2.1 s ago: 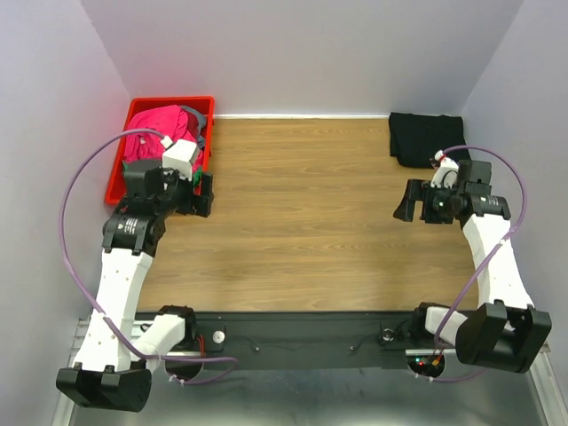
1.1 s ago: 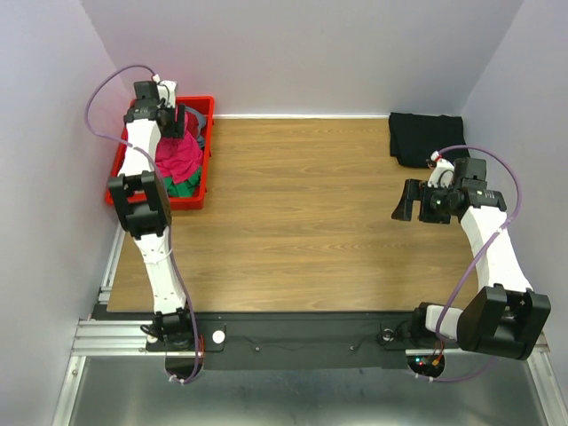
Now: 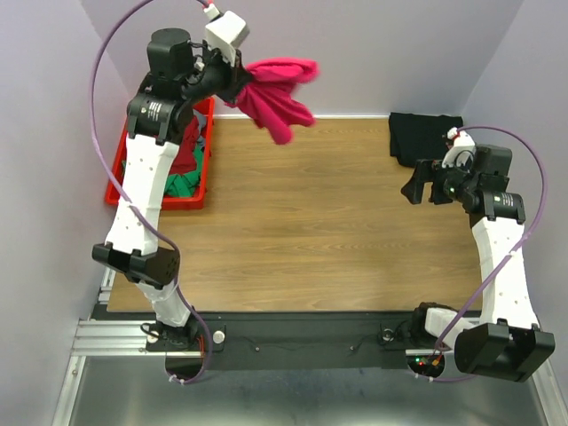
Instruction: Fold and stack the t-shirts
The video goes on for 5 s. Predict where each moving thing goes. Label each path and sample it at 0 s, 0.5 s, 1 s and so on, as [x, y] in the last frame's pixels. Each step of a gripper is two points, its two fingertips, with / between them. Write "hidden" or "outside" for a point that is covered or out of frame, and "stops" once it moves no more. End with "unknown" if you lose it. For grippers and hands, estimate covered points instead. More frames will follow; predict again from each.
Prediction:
pink t-shirt: [274, 94] [296, 232] [300, 259] [300, 256] [321, 160] [329, 201] [330, 217] [330, 217] [330, 217] [331, 217] [343, 202]
robot's left gripper: [250, 74]/[250, 74] [237, 165]/[255, 180] [249, 231]/[257, 249] [252, 243]/[255, 249] [259, 148]/[259, 148] [234, 221]/[242, 246] [239, 198]/[250, 216] [234, 204]/[247, 219] [225, 203]/[240, 215] [219, 205]/[235, 216] [213, 230]/[220, 241]
robot's right gripper: [403, 188]/[430, 185] [396, 204]/[420, 197] [360, 234]/[377, 224] [353, 219]/[356, 218] [369, 138]/[369, 138] [392, 235]/[407, 216] [383, 200]/[398, 189] [360, 184]/[370, 177] [348, 188]/[356, 183] [356, 181]/[356, 181] [394, 143]/[394, 143]

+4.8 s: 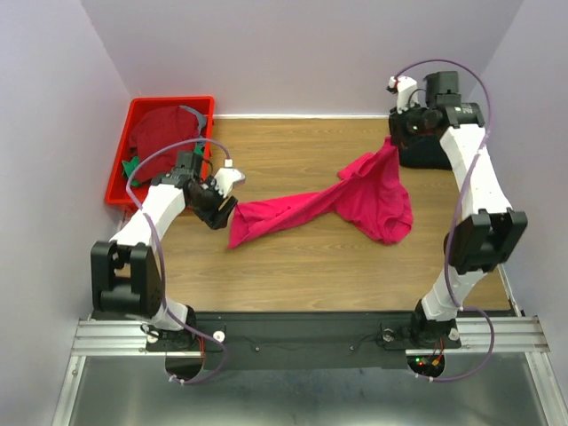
pink t-shirt: [344, 201] [341, 202] [341, 202] [347, 199] [366, 149] [377, 138] [404, 215] [336, 251] [328, 250] [326, 237] [323, 224]
robot's left gripper: [215, 213]/[226, 226] [226, 238]/[231, 251] [246, 242]/[249, 256] [254, 221]/[254, 221] [237, 136]/[237, 136] [214, 136]/[214, 136] [215, 160]/[215, 160] [236, 180]/[236, 180] [240, 183]/[240, 183] [227, 151]/[234, 155] [228, 157]/[234, 162]
robot's right gripper: [390, 142]/[390, 142] [391, 174]/[391, 174] [398, 176]/[398, 176] [408, 153]/[408, 153] [439, 78]/[439, 78] [550, 60]/[550, 60] outside [412, 133]/[412, 133] [382, 142]/[382, 142] [364, 125]/[383, 116] [415, 126]/[431, 122]

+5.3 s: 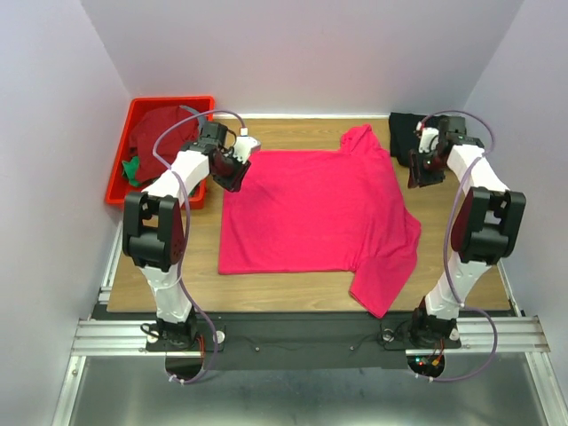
pink t-shirt: [321, 216] [321, 216] [326, 216] [332, 218] [332, 219] [328, 222] [319, 226] [319, 226] [318, 227] [315, 229] [313, 231]
robot's left gripper: [234, 185]/[239, 189] [233, 186]/[238, 190] [232, 187]/[236, 190] [227, 207]/[227, 207] [258, 168]/[258, 168] [241, 184]/[241, 184] [232, 193]/[232, 193] stops
robot's right gripper: [410, 186]/[420, 185] [407, 217]/[416, 216] [421, 221]/[421, 221] [432, 244]/[432, 244] [433, 237]/[433, 237] [431, 234]/[431, 234] [419, 205]/[423, 205] [393, 191]/[398, 192] [380, 192]/[380, 192] [342, 202]/[344, 201] [346, 198]/[353, 196]

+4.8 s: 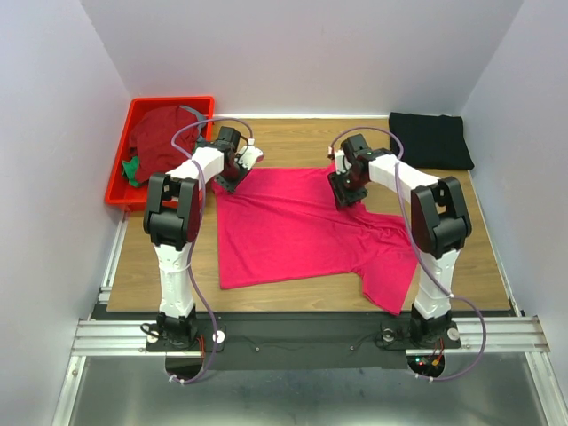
robot's right gripper: [339, 208]/[348, 204] [368, 188]/[373, 188] [354, 201]/[359, 201] [349, 201]/[353, 202] [356, 187]/[361, 188] [353, 203]/[357, 203] [347, 205]/[351, 206] [374, 196]/[374, 196] [393, 196]/[393, 196] [401, 188]/[401, 188] [381, 185]/[387, 187]

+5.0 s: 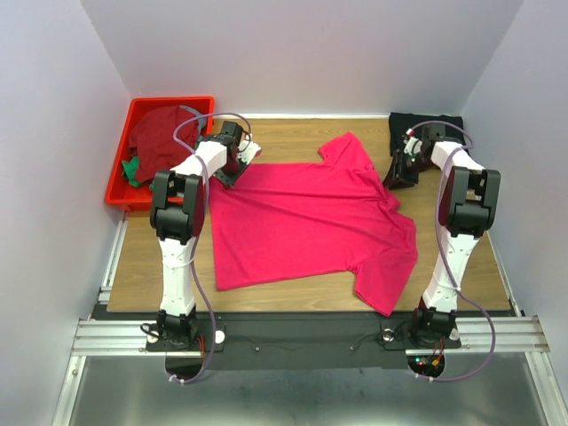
pink t-shirt: [315, 224] [315, 224] [315, 223] [316, 222] [316, 222] [316, 222] [319, 215] [323, 209] stops
robot's left gripper: [228, 188]/[228, 188] [228, 188]/[228, 188] [228, 188]/[228, 188] [228, 188]/[228, 188] [248, 168]/[251, 170] [252, 159]/[256, 161] [248, 165]/[252, 167] [245, 168]/[248, 170] [234, 201]/[237, 204] [227, 219]/[229, 222] [222, 225]/[224, 227]
robot's right gripper: [382, 185]/[388, 188] [383, 184]/[383, 184] [394, 183]/[394, 183] [406, 178]/[406, 178] [400, 140]/[406, 140] [349, 151]/[349, 151] [356, 144]/[356, 144] [347, 140]/[362, 136] [393, 130]/[410, 125] [405, 202]/[413, 202] [421, 224]/[429, 223]

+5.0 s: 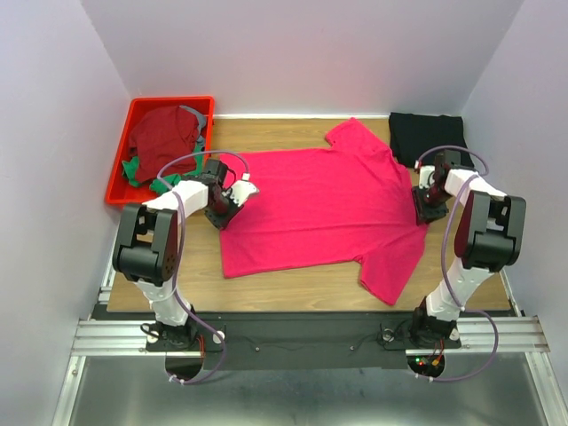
pink t-shirt: [326, 209] [322, 223] [322, 223] [322, 223] [322, 223] [322, 223] [322, 222] stops
robot's left gripper: [222, 225]/[224, 227] [217, 235]/[219, 237] [234, 165]/[240, 170] [229, 158]/[236, 162] [227, 162]/[234, 166] [226, 162]/[233, 166] [224, 159]/[231, 164] [226, 163]/[229, 165] [228, 162]/[228, 162] [225, 152]/[225, 152] [223, 156]/[223, 156]
robot's right gripper: [422, 225]/[429, 224] [418, 250]/[430, 247] [403, 134]/[421, 133] [356, 133]/[373, 131] [354, 134]/[367, 132] [354, 138]/[354, 138] [350, 138]/[350, 138] [351, 129]/[351, 129] [360, 113]/[360, 113] [365, 113]/[365, 113] [367, 119]/[367, 119]

